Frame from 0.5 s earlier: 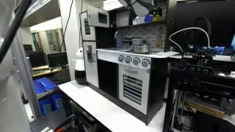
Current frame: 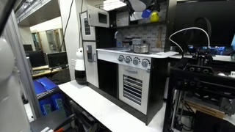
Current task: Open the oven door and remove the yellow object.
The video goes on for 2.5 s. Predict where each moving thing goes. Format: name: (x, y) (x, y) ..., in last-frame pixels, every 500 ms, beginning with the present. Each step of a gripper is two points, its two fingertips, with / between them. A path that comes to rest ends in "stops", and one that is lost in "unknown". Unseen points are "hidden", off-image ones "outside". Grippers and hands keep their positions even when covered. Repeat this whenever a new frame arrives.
black robot gripper: (149, 11)/(160, 11) (144, 7)/(155, 5) (134, 7)/(146, 5) (123, 7)/(135, 5) outside outside

